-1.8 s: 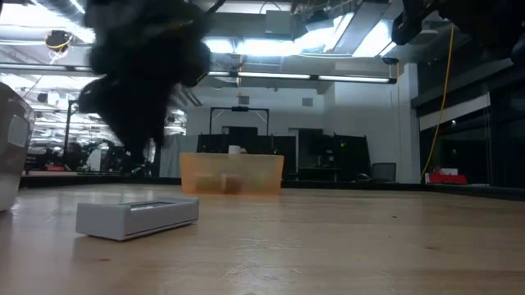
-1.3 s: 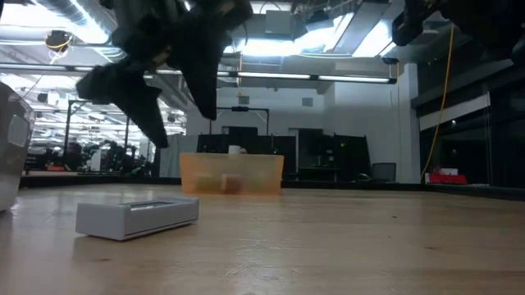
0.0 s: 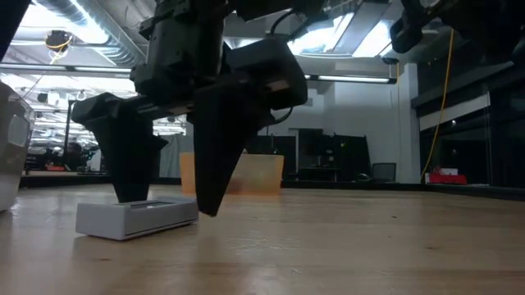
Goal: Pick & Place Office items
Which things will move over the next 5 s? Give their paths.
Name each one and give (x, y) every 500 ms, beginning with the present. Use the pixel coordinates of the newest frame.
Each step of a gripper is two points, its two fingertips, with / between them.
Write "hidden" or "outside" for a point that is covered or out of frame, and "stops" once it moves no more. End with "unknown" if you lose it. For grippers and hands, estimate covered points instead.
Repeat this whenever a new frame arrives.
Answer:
gray rectangular box: (137, 218) (132, 217) (168, 210) (246, 152) (266, 75) hidden hidden hidden hidden hidden hidden
robot's left gripper: (124, 216)/(193, 214) (114, 233)/(165, 241) (131, 236)/(158, 241) (271, 159)/(298, 149) (243, 43)/(261, 28) outside outside outside (85, 53)/(120, 11) outside outside

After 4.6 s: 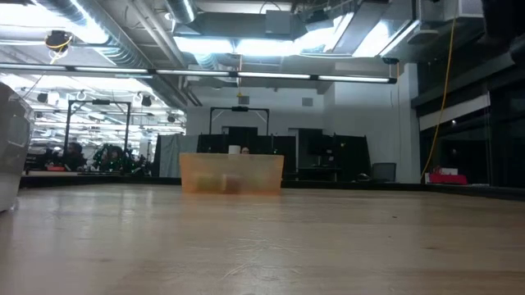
robot's left gripper: outside outside outside outside outside outside (66, 21)/outside (45, 10)/outside outside (120, 16)/outside (116, 61)/(94, 17)
robot's right gripper: outside outside outside outside outside outside/(466, 17) (495, 39)/(443, 67) (495, 40)/(443, 67) (505, 20)/(449, 48) stops

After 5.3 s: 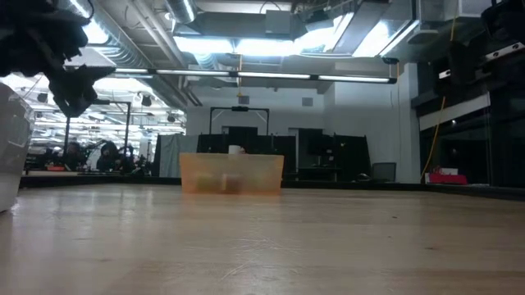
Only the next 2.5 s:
robot's left gripper: (114, 68)/(91, 23) (113, 78)/(91, 34) stops
robot's right gripper: (503, 21)/(448, 48) (520, 13)/(458, 43) stops

